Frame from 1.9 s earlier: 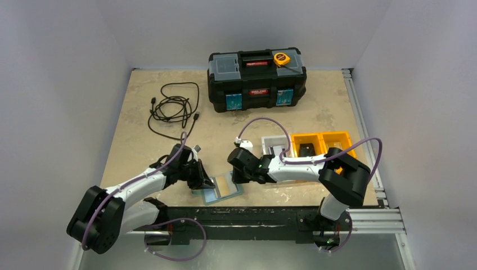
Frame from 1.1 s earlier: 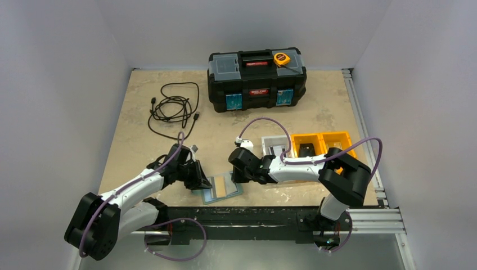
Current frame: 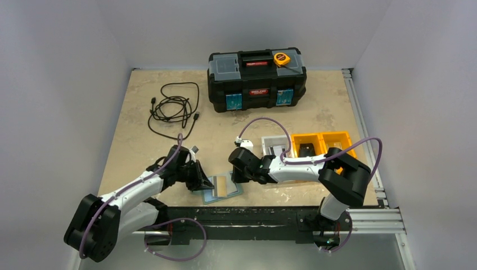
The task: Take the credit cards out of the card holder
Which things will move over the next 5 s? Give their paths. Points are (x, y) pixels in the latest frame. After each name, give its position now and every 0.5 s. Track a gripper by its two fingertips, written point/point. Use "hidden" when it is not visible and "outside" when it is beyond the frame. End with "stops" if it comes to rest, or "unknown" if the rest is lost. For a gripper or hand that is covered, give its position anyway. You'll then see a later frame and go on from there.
gold card with black stripe: (220, 186) (212, 184) (208, 178) (217, 166) (230, 152) (237, 149) (249, 148) hidden hidden (337, 159) (337, 159)
robot's left gripper: (213, 187)/(213, 187) (205, 184)/(205, 184) (203, 178)/(203, 178) (211, 166)/(211, 166) (223, 150)/(223, 150) (227, 150)/(227, 150) (220, 158)/(227, 153) (219, 160)/(228, 155) (221, 165)/(231, 161) stops
robot's right gripper: (233, 178)/(233, 178) (233, 178)/(233, 178) (236, 178)/(236, 178) (229, 155)/(244, 154) (232, 153)/(241, 154) (234, 152)/(234, 152) (247, 151)/(247, 151) (298, 141)/(298, 141) (338, 144)/(338, 144) (344, 146)/(344, 146) (339, 146)/(340, 147)

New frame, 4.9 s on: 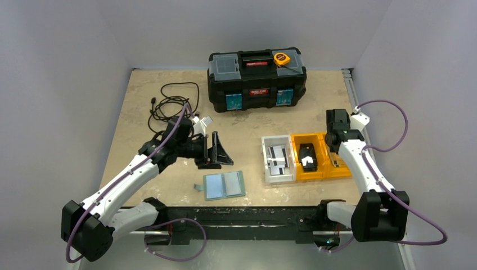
robot's left gripper: (222, 166)/(232, 163) (222, 169)/(234, 167) (220, 182)/(234, 183) (226, 183)/(236, 185) (230, 185)/(235, 187) (231, 185)/(231, 185) (227, 184)/(227, 184) (227, 185)/(227, 185) (218, 184)/(223, 184) (200, 181)/(206, 181) (202, 183)/(207, 182)
robot's right gripper: (339, 147)/(340, 147) (331, 143)/(340, 150) (313, 135)/(330, 145) (273, 141)/(290, 147) (269, 148)/(286, 154) (263, 152)/(277, 157) (244, 174)/(249, 174) (233, 180)/(235, 180) (229, 181)/(230, 181) (215, 185)/(217, 185) (215, 187)/(217, 187)

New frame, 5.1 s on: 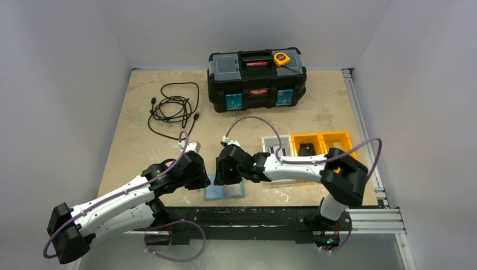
robot's left gripper: (205, 183)/(210, 182) (219, 181)/(227, 181) (228, 184)/(236, 186) (233, 185)/(236, 186) (230, 185)/(230, 185) (228, 183)/(228, 183) (228, 184)/(228, 184) (206, 178)/(211, 178) (200, 180)/(205, 179) (219, 180)/(223, 180) (227, 183)/(230, 182)
robot's right gripper: (215, 183)/(221, 182) (242, 170)/(252, 171) (255, 163)/(266, 165) (256, 166)/(266, 168) (247, 173)/(254, 174) (242, 177)/(247, 177) (232, 179)/(235, 179) (221, 181)/(224, 181) (212, 187)/(215, 187) (228, 179)/(234, 179) (239, 185)/(244, 185)

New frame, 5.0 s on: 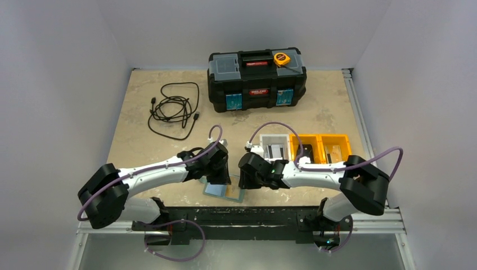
plain gold card: (233, 188) (233, 183) (235, 181) (234, 180) (231, 181) (228, 181) (227, 181) (227, 181) (227, 181) (225, 181) (222, 181)
robot's left gripper: (227, 183)/(230, 182) (224, 184)/(226, 183) (224, 184)/(226, 183) (224, 184)/(225, 184) (224, 184)/(224, 184) (222, 181)/(223, 181) (222, 183)/(223, 183) (220, 183)/(221, 183) (221, 183)/(222, 183) (220, 183)/(220, 183) (217, 183)/(217, 183)
robot's right gripper: (240, 185)/(244, 185) (240, 179)/(242, 179) (241, 176)/(244, 176) (240, 178)/(241, 178) (237, 177)/(238, 177) (234, 178)/(234, 178) (234, 178)/(234, 178) (234, 178)/(234, 178) stops

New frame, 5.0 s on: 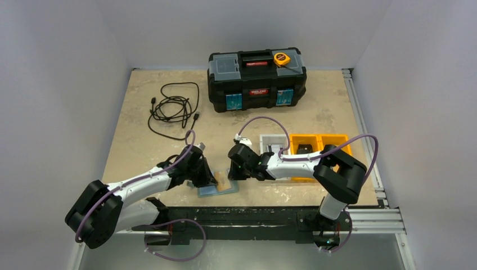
plain gold card: (222, 180) (218, 180) (217, 181) (217, 181) (219, 180) (219, 179) (213, 179) (201, 178) (205, 168) (212, 159) (224, 151)
robot's left gripper: (217, 183)/(217, 183) (212, 183)/(212, 183) (206, 185)/(206, 185) (210, 184)/(212, 184) (214, 184)/(216, 184) (215, 182)/(215, 182) (208, 182)/(208, 182) (199, 180)/(199, 180) (200, 171)/(200, 171) (212, 158)/(212, 158) (223, 152)/(223, 152)
robot's right gripper: (230, 177)/(230, 177) (229, 176)/(229, 176) (229, 176)/(229, 176) (229, 176)/(229, 176) (229, 176)/(229, 176) (229, 176)/(229, 176) (228, 176)/(228, 176) (228, 176)/(228, 176) (227, 172)/(238, 171) (228, 153)/(241, 155) (227, 147)/(234, 147)

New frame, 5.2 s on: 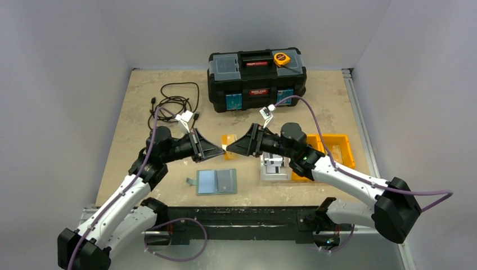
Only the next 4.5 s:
plain gold card: (230, 147) (231, 145) (261, 142) hidden hidden hidden (333, 161) hidden hidden hidden
robot's left gripper: (224, 151)/(224, 151) (225, 154)/(225, 153) (212, 160)/(222, 155) (209, 164)/(221, 160) (208, 166)/(220, 161) (208, 166)/(220, 162) (212, 173)/(226, 171) (218, 179)/(225, 180) (221, 182)/(228, 184) (226, 183)/(226, 183)
robot's right gripper: (227, 148)/(233, 148) (229, 150)/(229, 150) (257, 143)/(257, 143) (310, 143)/(310, 143) (334, 145)/(334, 145) (333, 145)/(336, 147) (314, 134)/(331, 142) (290, 134)/(307, 140) (279, 139)/(295, 144) (273, 142)/(289, 146)

